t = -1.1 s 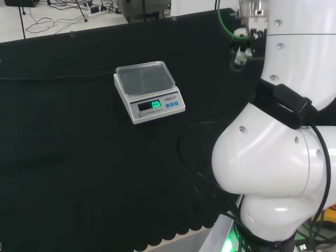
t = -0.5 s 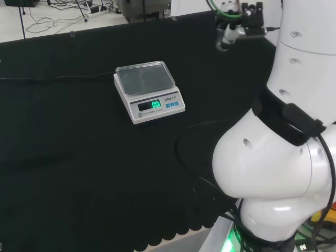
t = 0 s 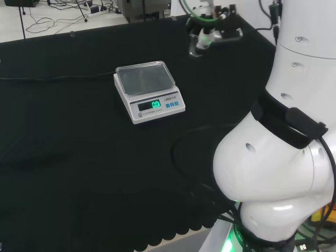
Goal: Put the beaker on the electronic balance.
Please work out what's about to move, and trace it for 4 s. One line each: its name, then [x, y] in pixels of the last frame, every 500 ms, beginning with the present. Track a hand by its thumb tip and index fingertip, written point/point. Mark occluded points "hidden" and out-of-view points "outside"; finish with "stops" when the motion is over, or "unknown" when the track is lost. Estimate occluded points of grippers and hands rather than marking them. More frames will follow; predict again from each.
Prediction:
clear glass beaker: [197, 45] [165, 54] [160, 61] [155, 69] [151, 77] [154, 75] stops
five-fingered robot hand: [200, 51]/[191, 35] [166, 60]/[157, 46] [162, 66]/[152, 54] [157, 73]/[147, 61] [152, 79]/[142, 68] [156, 78]/[145, 67] [150, 77]/[142, 59] [148, 72]/[140, 49] [146, 68]/[139, 43]

